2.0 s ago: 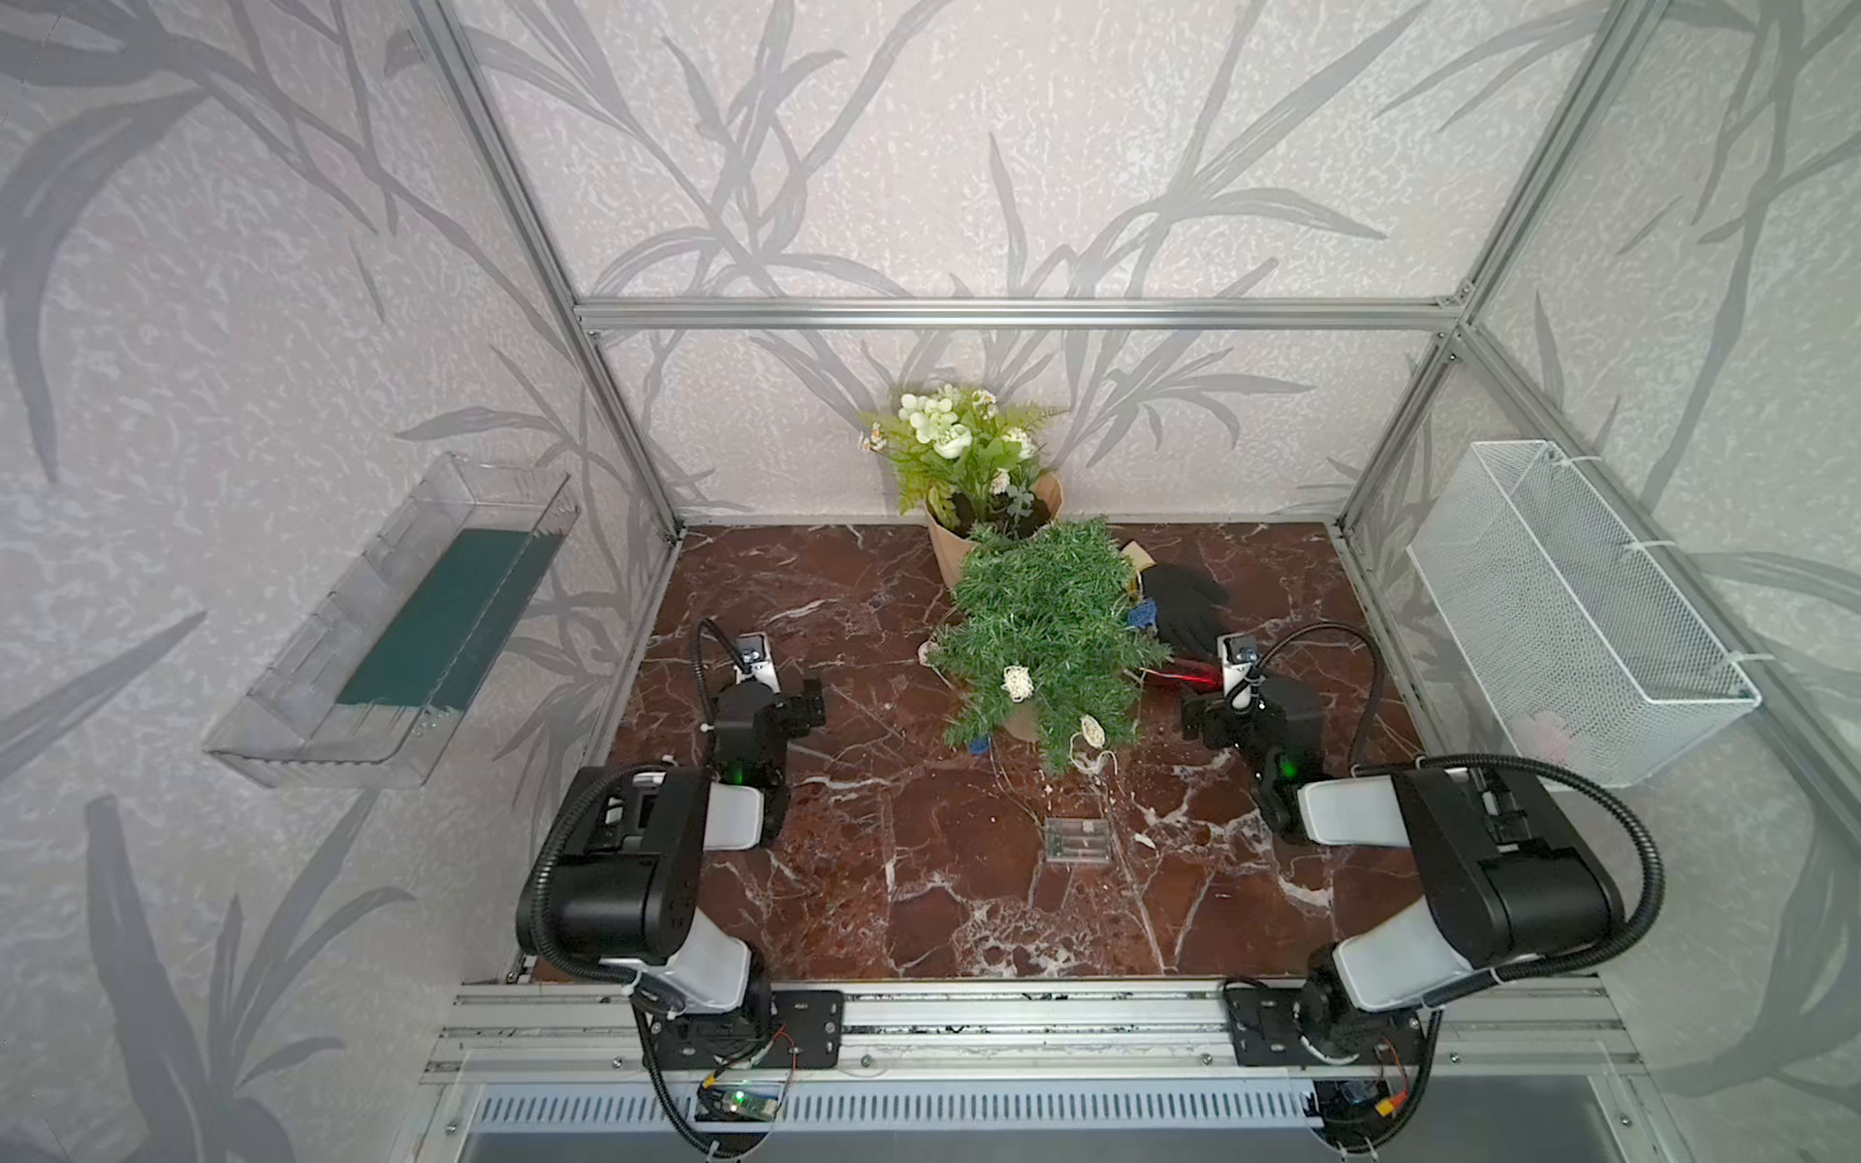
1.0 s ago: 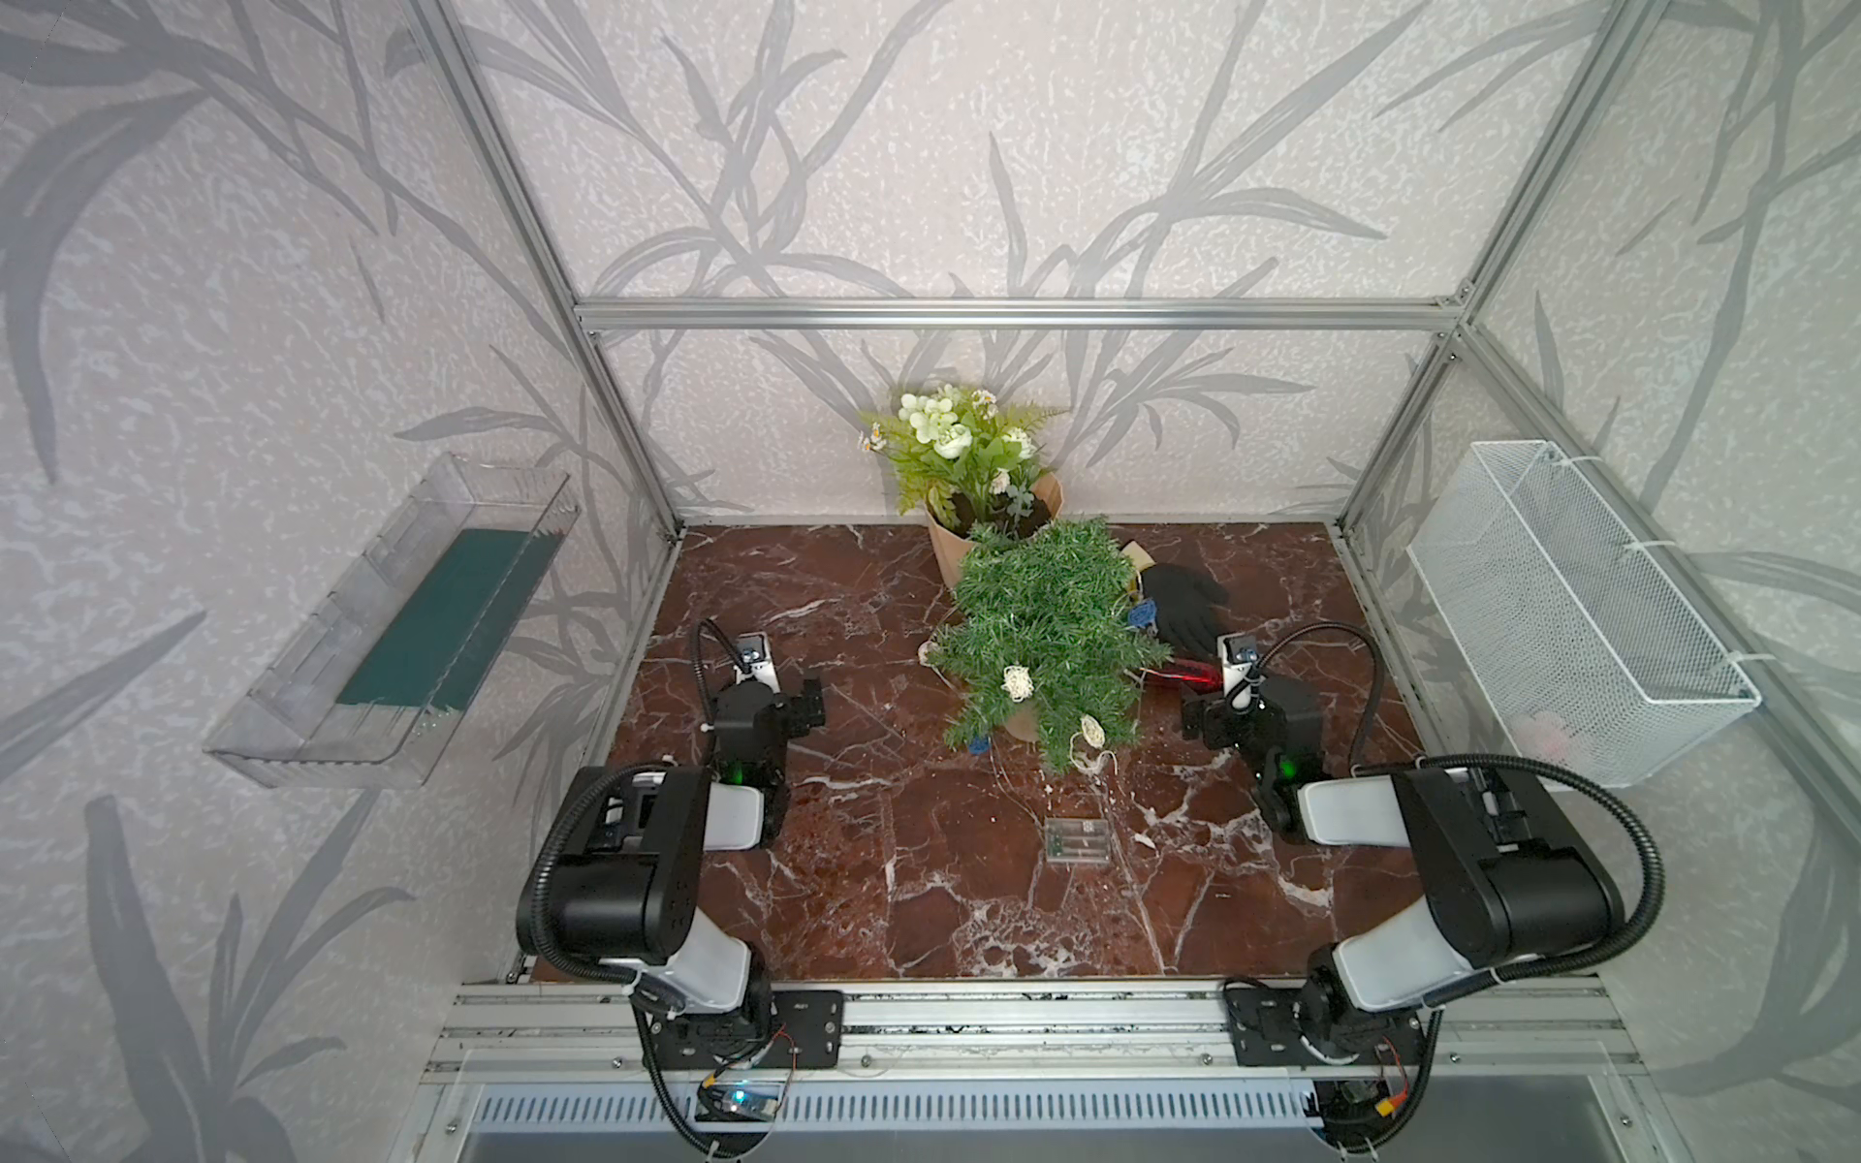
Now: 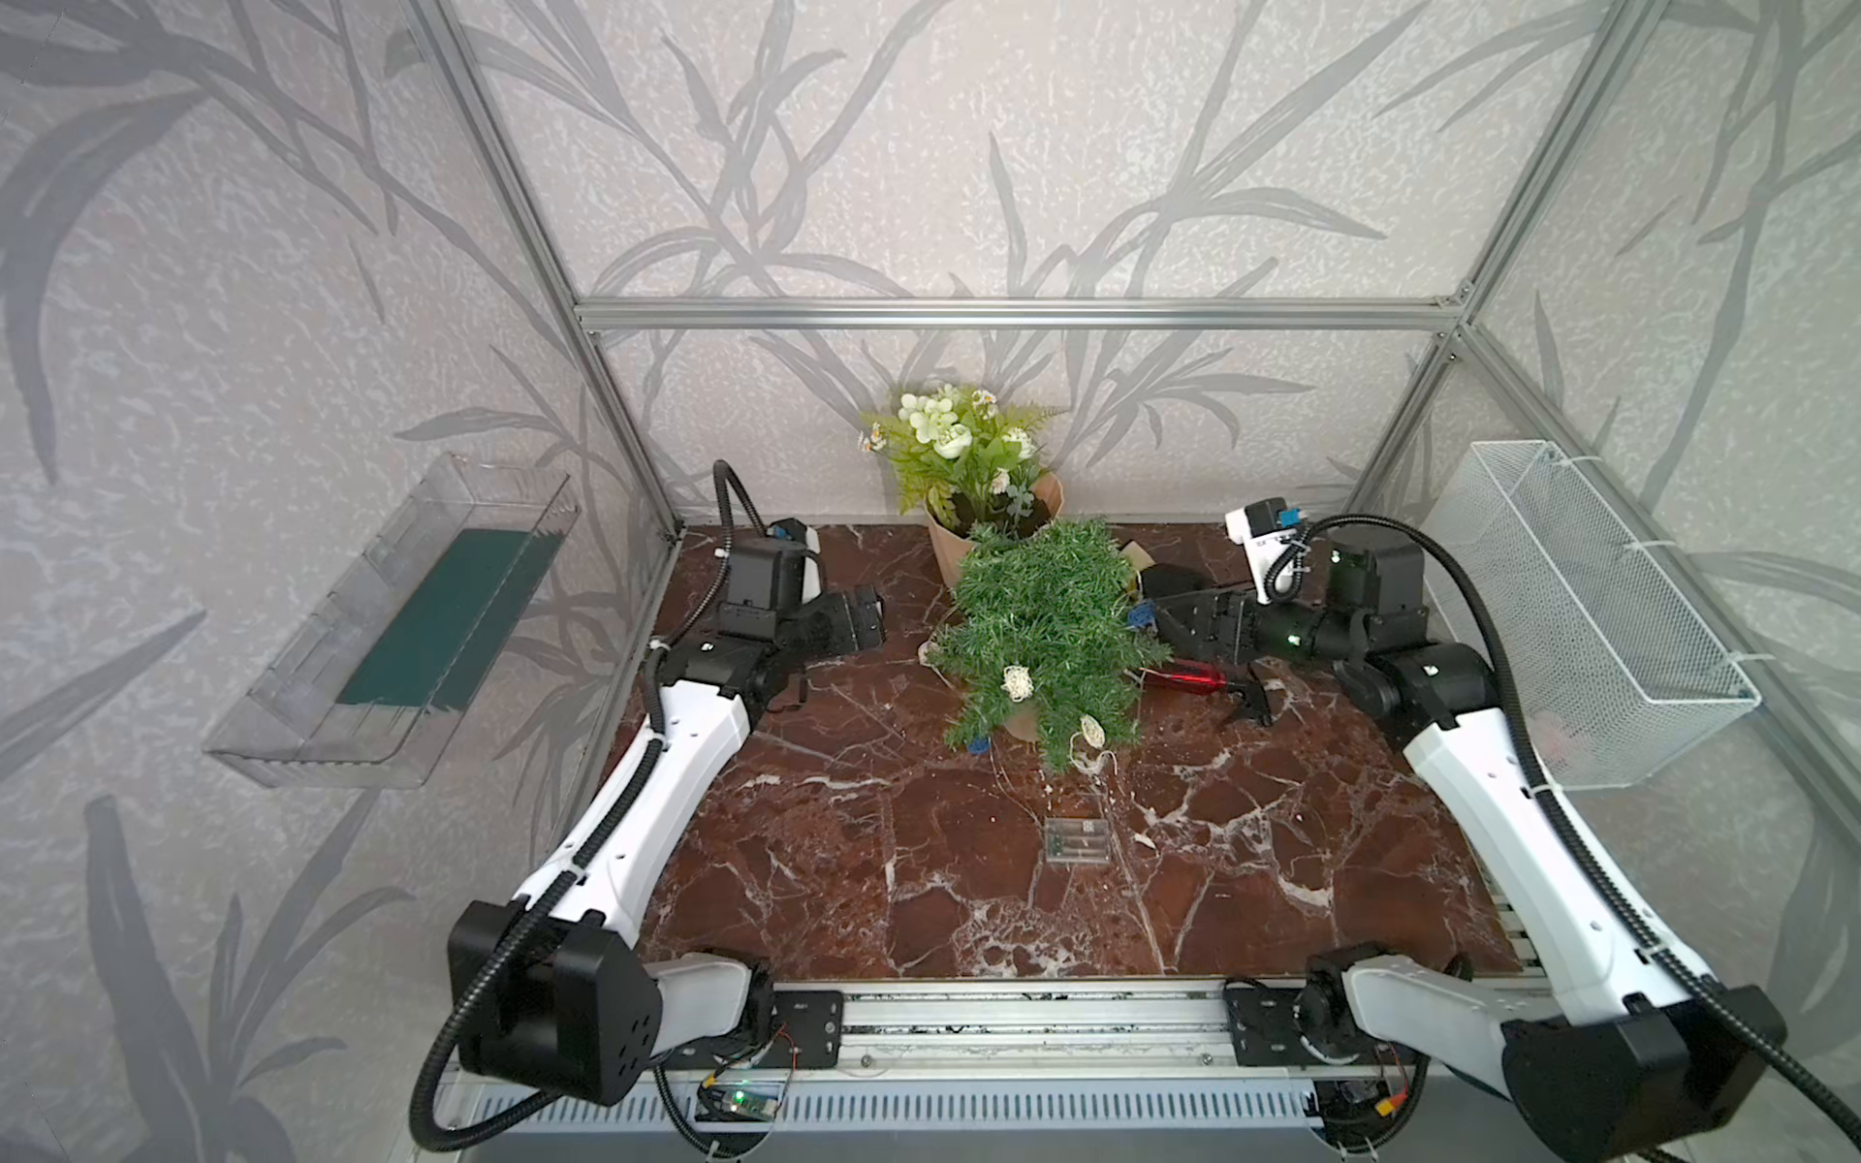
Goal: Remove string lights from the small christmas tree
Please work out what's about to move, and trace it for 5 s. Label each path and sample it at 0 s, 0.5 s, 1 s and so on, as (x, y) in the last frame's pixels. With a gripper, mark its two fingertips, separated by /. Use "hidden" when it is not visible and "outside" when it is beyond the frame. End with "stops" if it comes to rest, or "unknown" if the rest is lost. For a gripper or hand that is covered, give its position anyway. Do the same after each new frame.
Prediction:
string lights with woven balls and battery box: (1044, 712) (1044, 712) (1044, 712) (1044, 712) (1046, 712) (1045, 704) (1042, 686) (1026, 668) (1012, 668) stops
left gripper: (881, 596)/(881, 640) (906, 597)/(906, 640) (910, 599)/(910, 640) (908, 601)/(908, 640) (905, 604)/(905, 641) (899, 608)/(899, 646) (896, 603)/(896, 644) (898, 604)/(896, 645) (903, 588)/(900, 629) (918, 556)/(915, 597) (926, 554)/(919, 590)
right gripper: (1152, 602)/(1152, 645) (1130, 609)/(1130, 649) (1128, 605)/(1128, 643) (1124, 607)/(1124, 628) (1137, 609)/(1137, 622) (1144, 555)/(1144, 566) (1124, 470)/(1124, 482) (1034, 424)/(1034, 436) (928, 452)/(928, 463) (889, 480)/(889, 492) (891, 479)/(891, 490)

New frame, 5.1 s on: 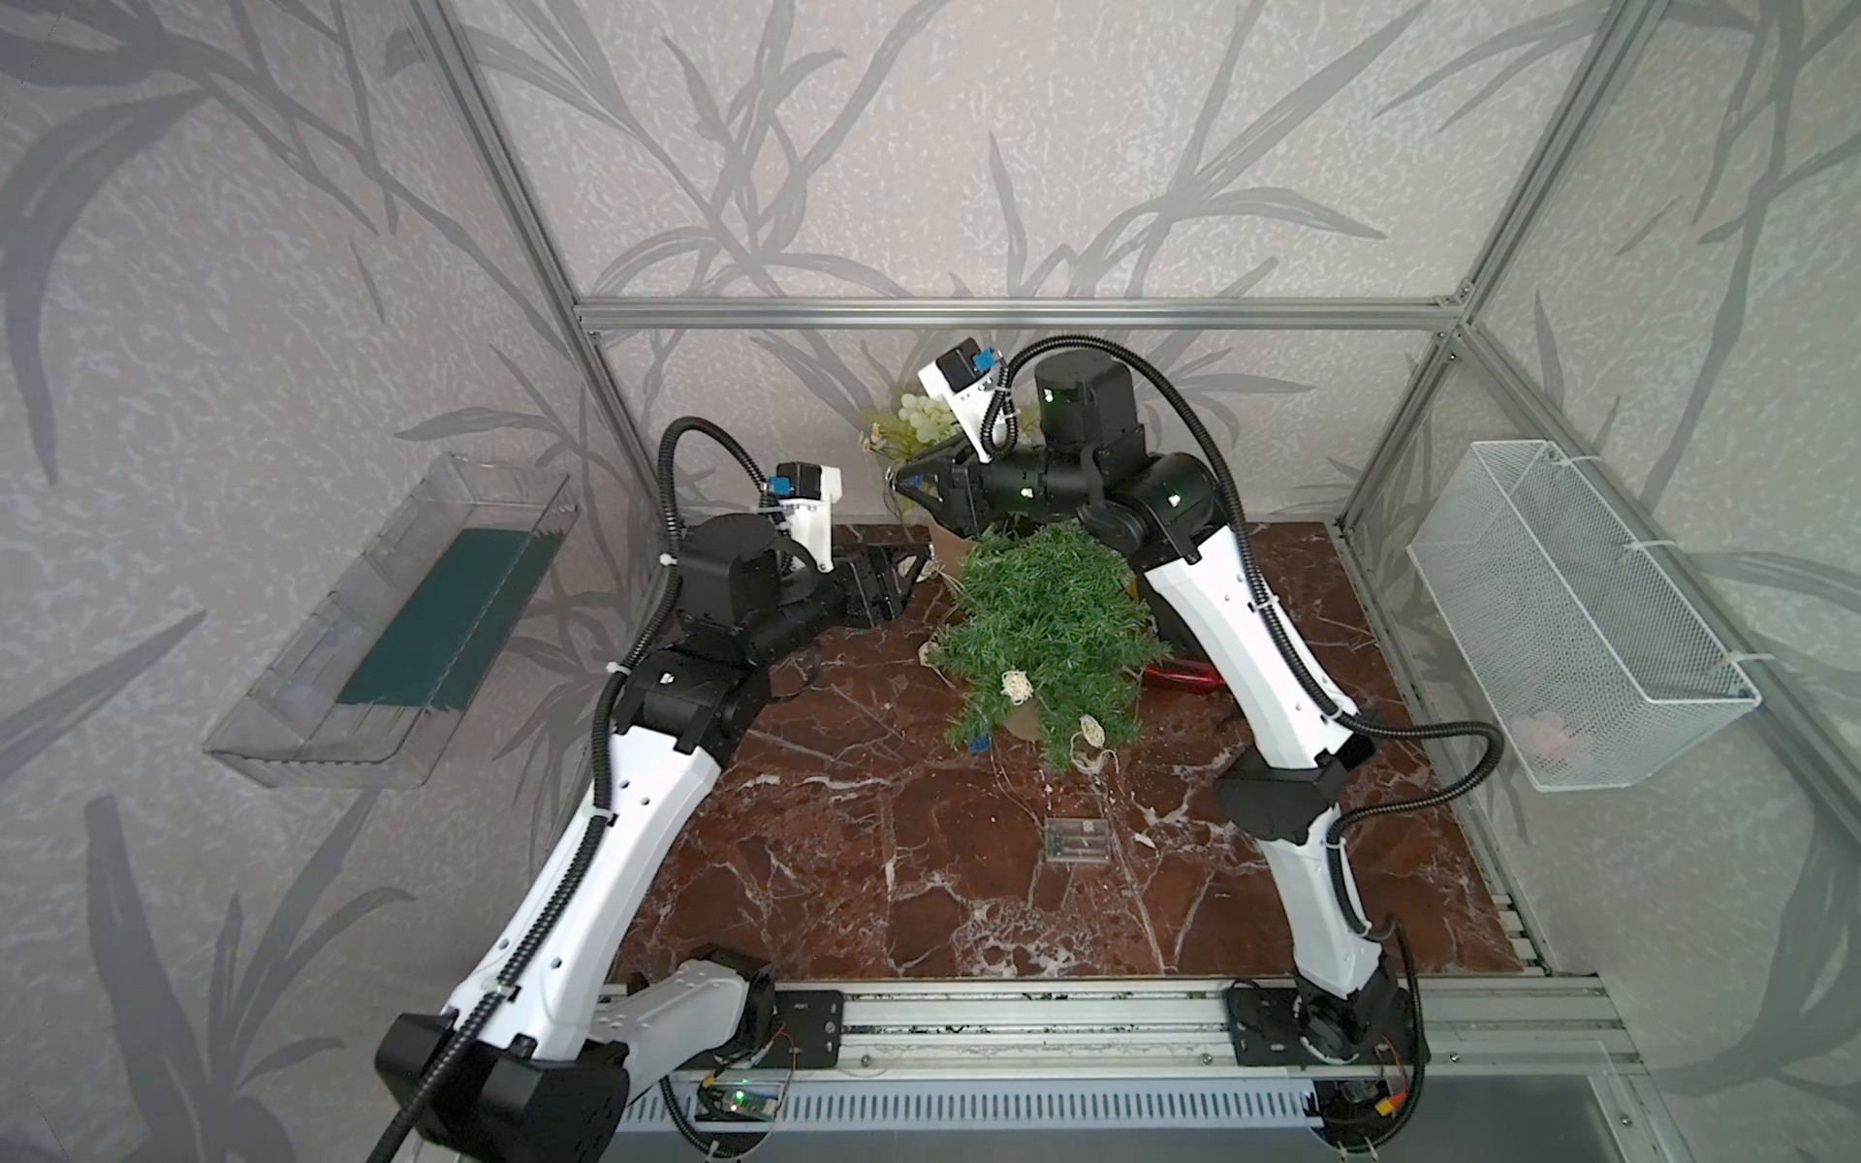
string lights with woven balls and battery box: (1000, 677) (999, 681) (995, 695) (1008, 731) (1043, 746) (1069, 726) (1080, 717) (1090, 718) (1113, 708) (1130, 682) (1120, 656)
left gripper: (928, 555)/(919, 590) (913, 557)/(908, 578) (903, 598)/(900, 609) (952, 686)/(949, 697) (1069, 714)/(1066, 727) (1145, 674)/(1142, 689) (1148, 653)/(1145, 669) (1105, 644)/(1099, 679) (987, 624)/(984, 682) (861, 584)/(869, 645) (842, 543)/(853, 602)
right gripper: (893, 477)/(893, 488) (890, 490)/(894, 514) (937, 539)/(947, 575) (1034, 652)/(1043, 692) (1099, 763)/(1106, 803) (1113, 782)/(1123, 821) (1116, 726)/(1123, 756) (1180, 669)/(1182, 685) (1240, 611)/(1240, 625) (1238, 539)/(1238, 553) (1209, 491)/(1209, 503)

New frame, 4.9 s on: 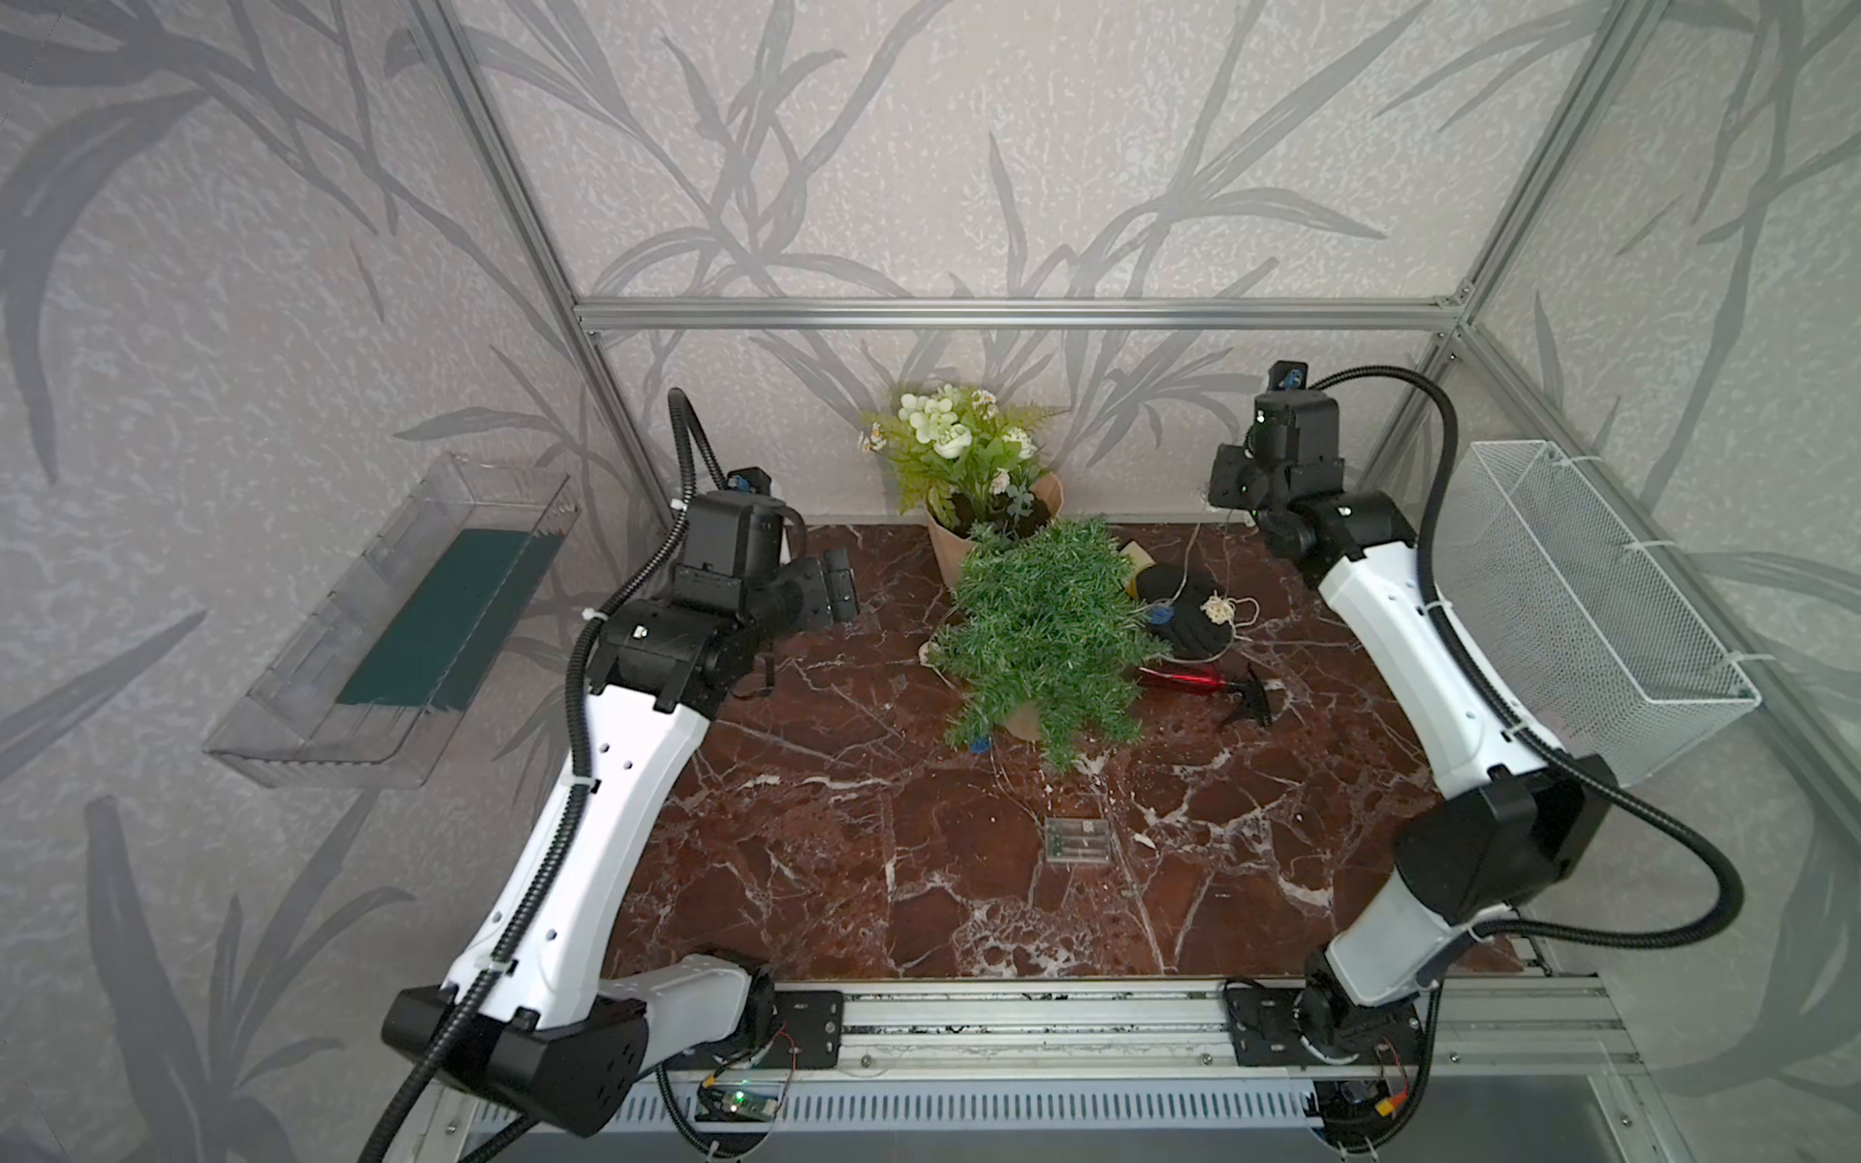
string lights with woven balls and battery box: (1120, 654) (1122, 660) (1136, 685) (1142, 692) (1138, 645) (1123, 609) (1123, 585) (1088, 596) (1022, 596) (1007, 597) (1001, 598)
left gripper: (846, 552)/(858, 611) (829, 518)/(840, 579) (833, 536)/(845, 595) (834, 541)/(848, 597) (834, 545)/(847, 601) (828, 556)/(840, 611) (827, 553)/(841, 609) (847, 482)/(860, 536) (941, 441)/(944, 480) (1011, 452)/(1013, 483) (1017, 457)/(1017, 476)
right gripper: (1213, 480)/(1213, 491) (1198, 523)/(1198, 535) (1237, 574)/(1237, 586) (1277, 610)/(1277, 622) (1269, 498)/(1269, 509) (1236, 404)/(1236, 415) (1229, 360)/(1229, 372) (1157, 394)/(1157, 406) (1039, 372)/(1039, 384) (1000, 367)/(1000, 379) (999, 374)/(1000, 388)

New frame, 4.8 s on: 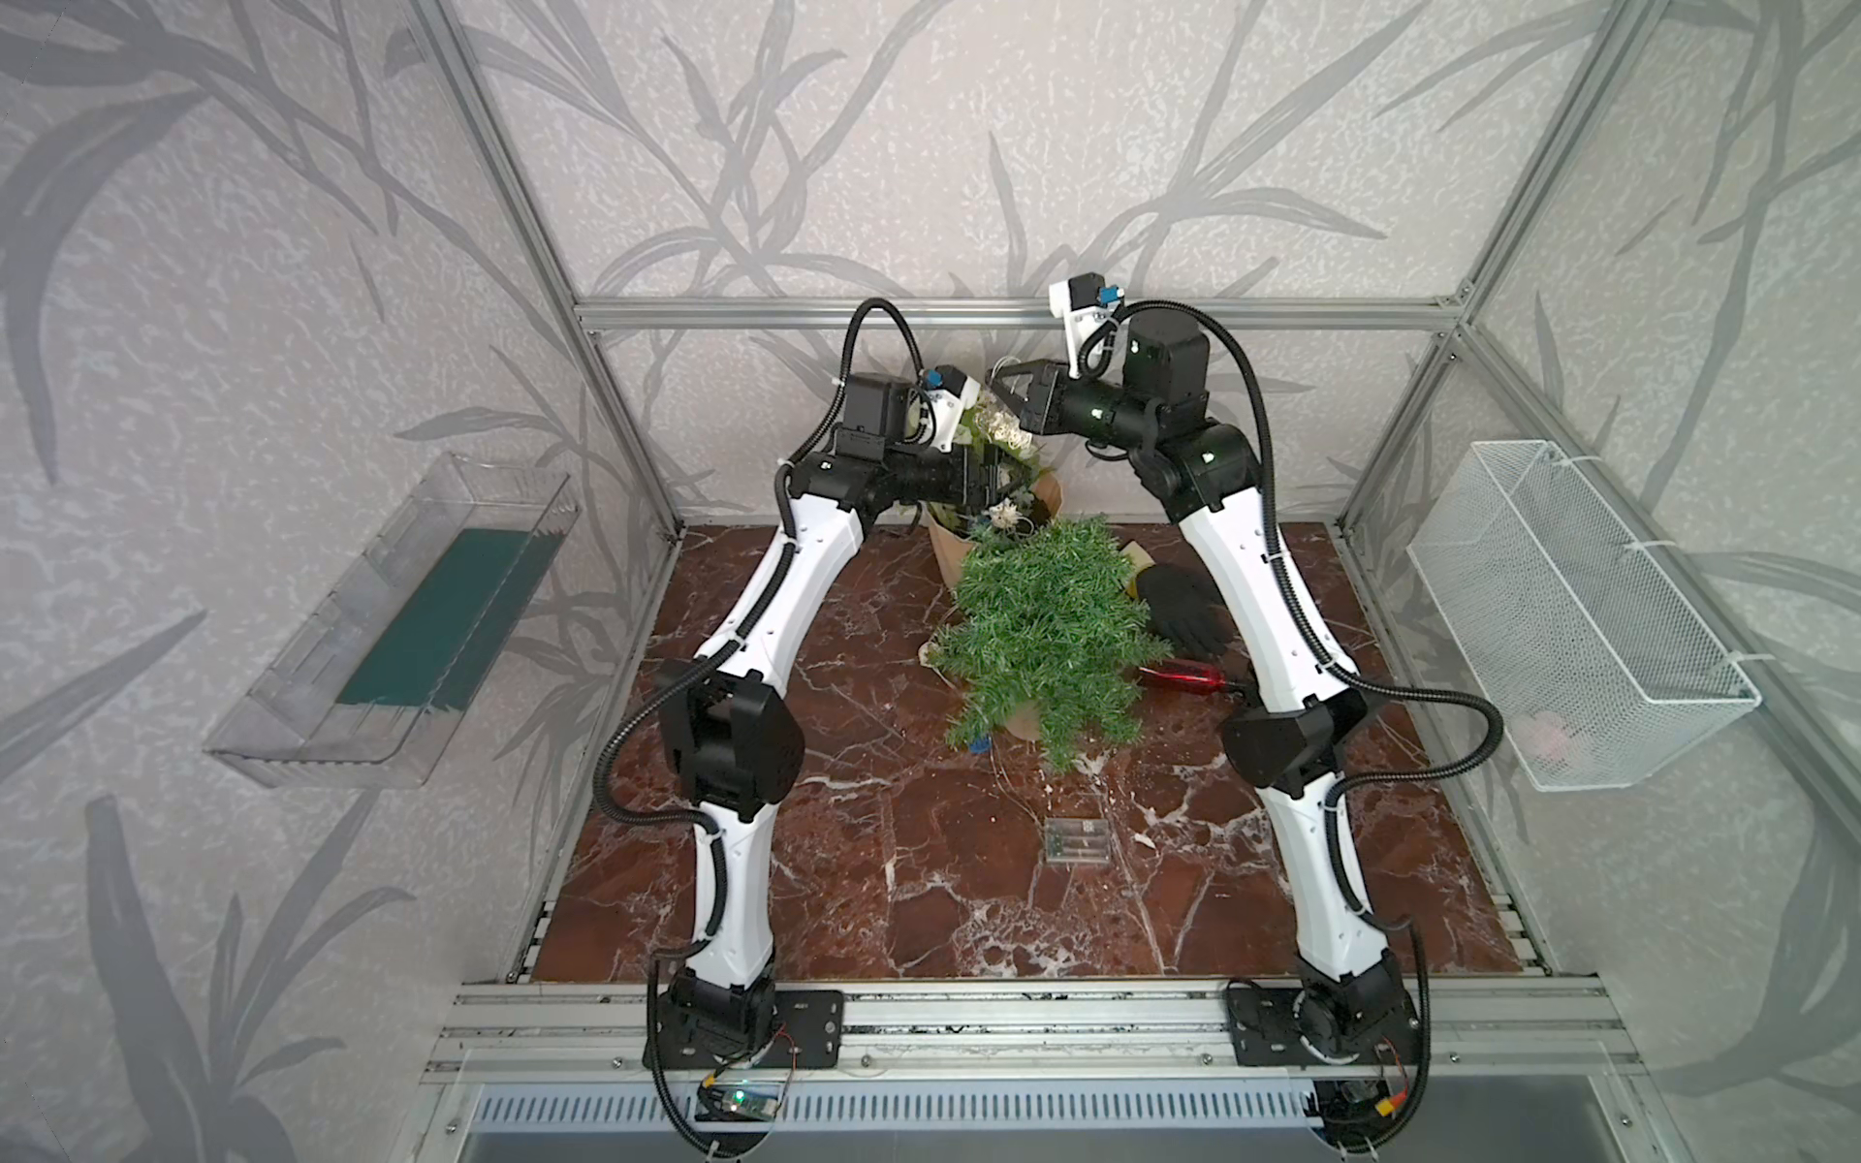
string lights with woven balls and battery box: (1003, 599) (997, 596) (936, 593) (898, 589) (869, 596) (864, 601) (864, 596) (875, 609) (893, 637) (905, 672) (912, 689)
left gripper: (1027, 459)/(1027, 483) (1003, 454)/(1003, 465) (884, 436)/(887, 448) (821, 423)/(824, 436) (776, 430)/(779, 445) (750, 432)/(753, 447) (746, 421)/(749, 435) (772, 448)/(775, 462) (808, 501)/(812, 516) (816, 550)/(826, 575) (898, 615)/(907, 649)
right gripper: (992, 372)/(992, 384) (1009, 378)/(1012, 395) (1044, 390)/(1055, 422) (1057, 460)/(1067, 495) (1064, 477)/(1073, 515) (1081, 461)/(1090, 499) (1119, 483)/(1126, 520) (1139, 501)/(1145, 538) (1147, 520)/(1152, 558) (1150, 549)/(1156, 589) (1159, 566)/(1162, 607)

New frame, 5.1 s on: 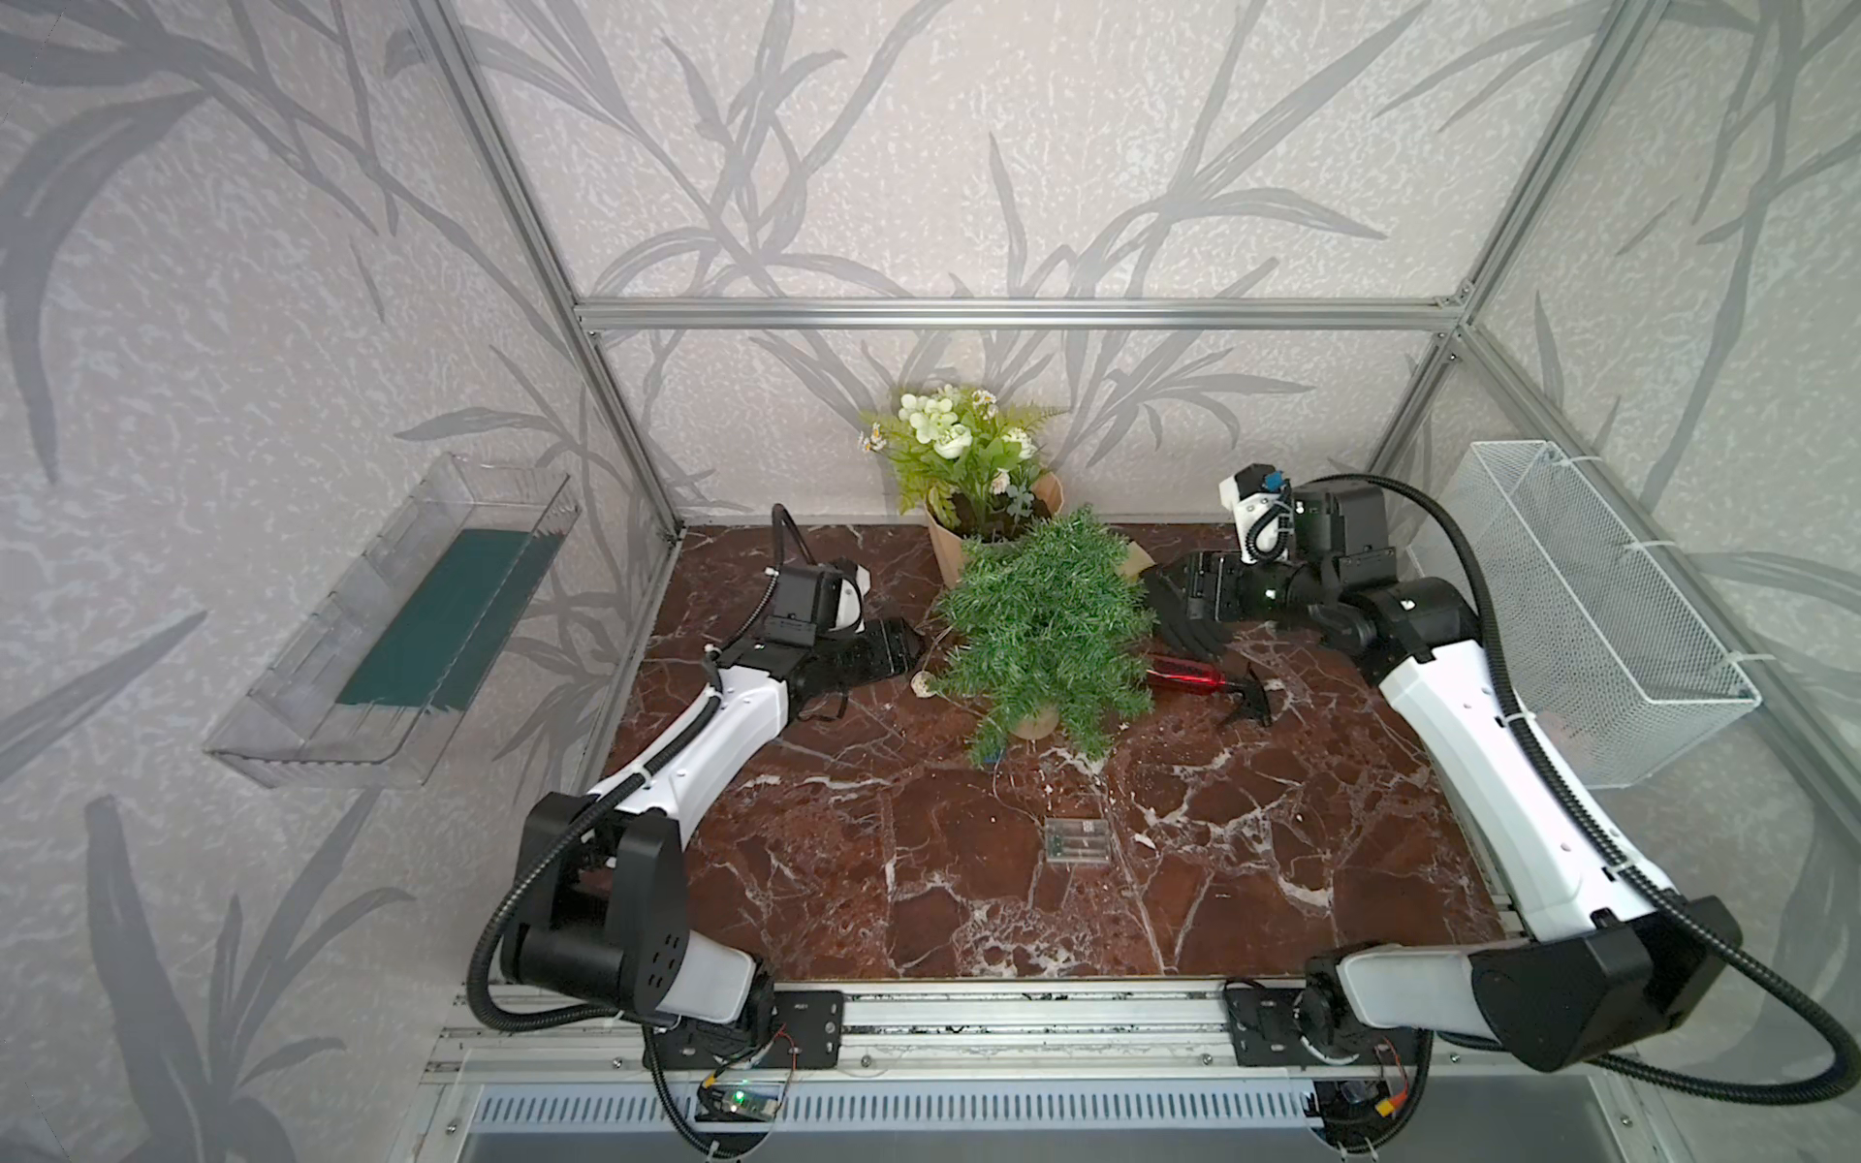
left gripper: (916, 625)/(925, 660) (941, 621)/(945, 653) (953, 614)/(953, 635) (931, 617)/(931, 629) (913, 613)/(914, 624) (906, 611)/(907, 623) (897, 638)/(897, 650) (877, 684)/(879, 695) (872, 666)/(880, 697) (898, 620)/(904, 658) (891, 574)/(899, 609)
right gripper: (1160, 567)/(1163, 608) (1155, 587)/(1158, 628) (1153, 600)/(1156, 641) (1156, 605)/(1159, 646) (1157, 611)/(1160, 651) (1157, 616)/(1160, 657) (1157, 619)/(1160, 660) (1160, 624)/(1163, 665) stops

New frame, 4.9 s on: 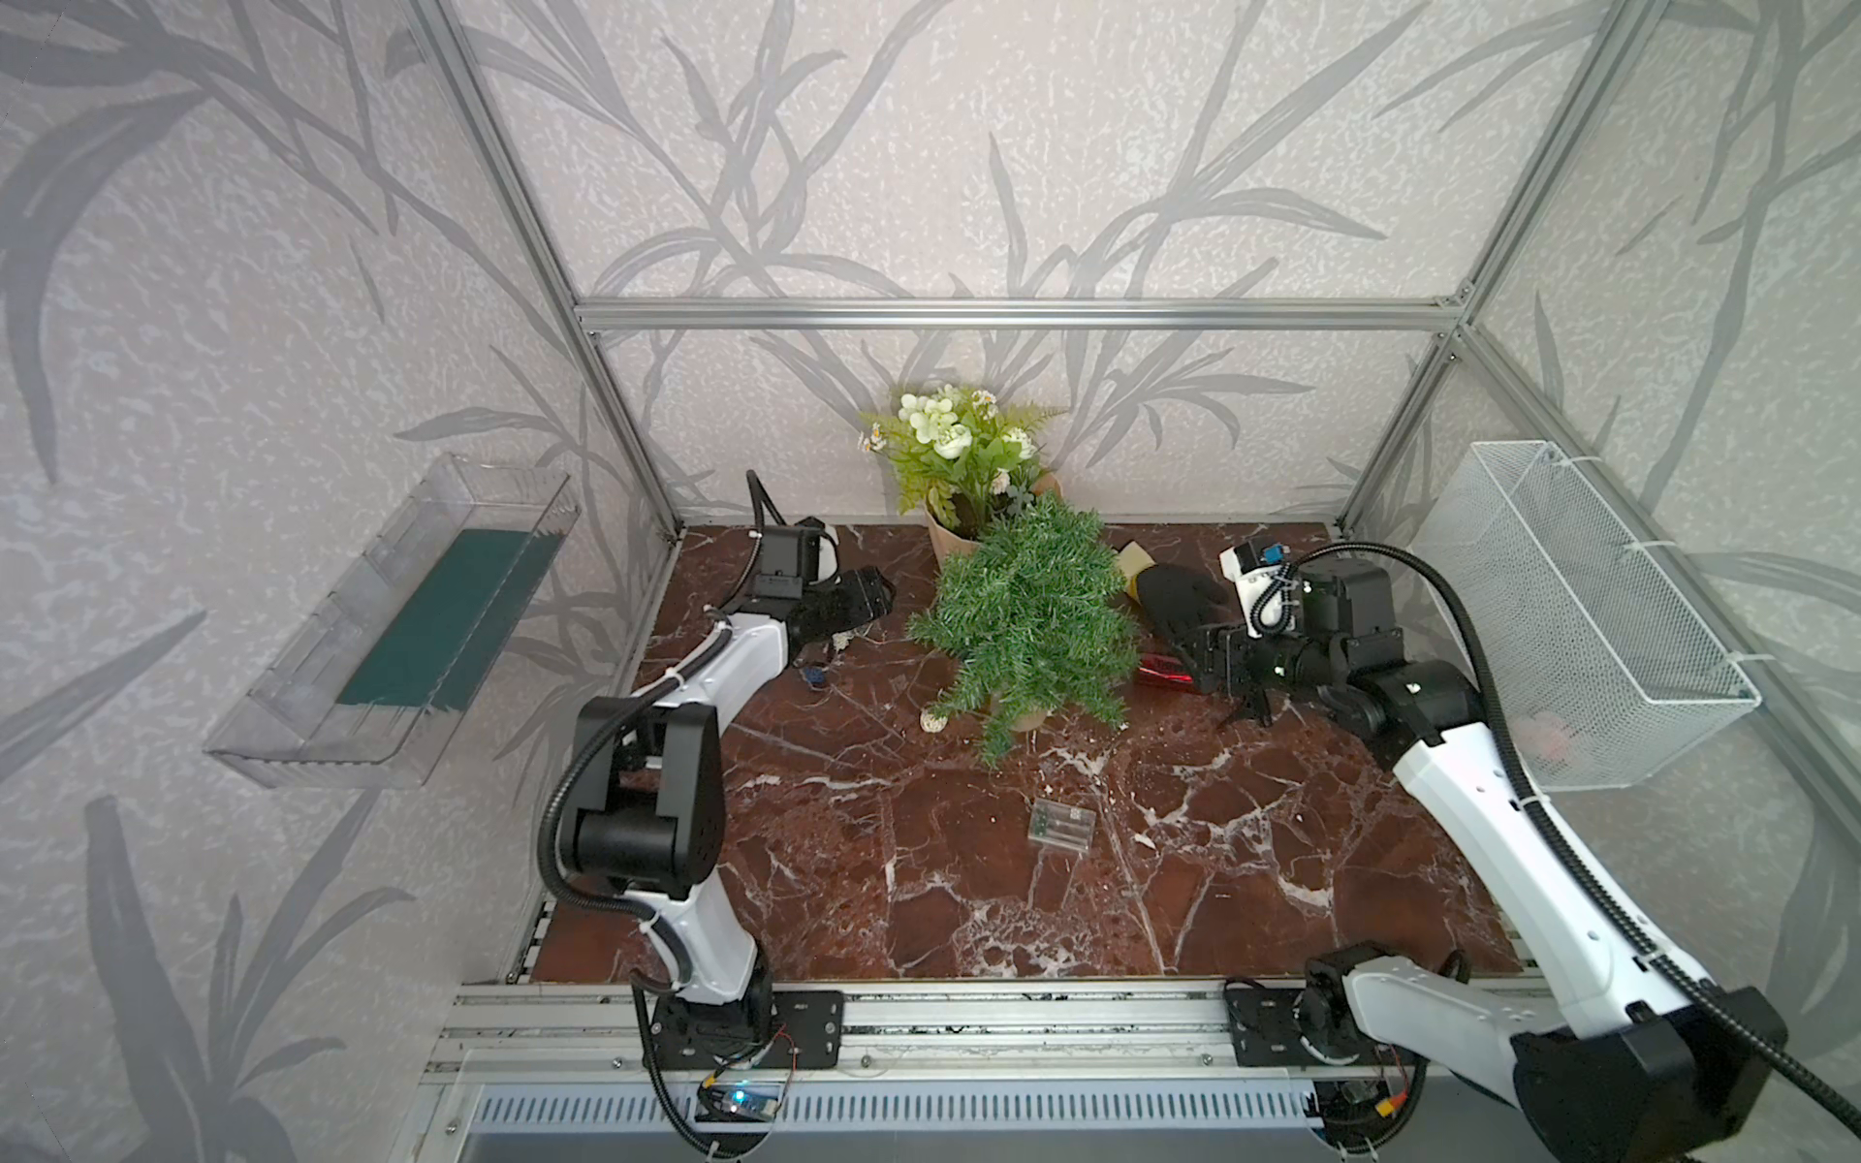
left gripper: (887, 573)/(896, 608) (916, 579)/(921, 614) (939, 584)/(941, 618) (929, 582)/(928, 613) (913, 594)/(911, 625) (953, 627)/(953, 657) (947, 626)/(947, 642) (936, 587)/(936, 600) (931, 565)/(931, 576) (917, 545)/(917, 557) (881, 539)/(883, 551)
right gripper: (1169, 634)/(1172, 675) (1167, 635)/(1170, 676) (1166, 637)/(1169, 677) (1166, 638)/(1169, 679) (1168, 645)/(1171, 686) (1171, 661)/(1174, 702) stops

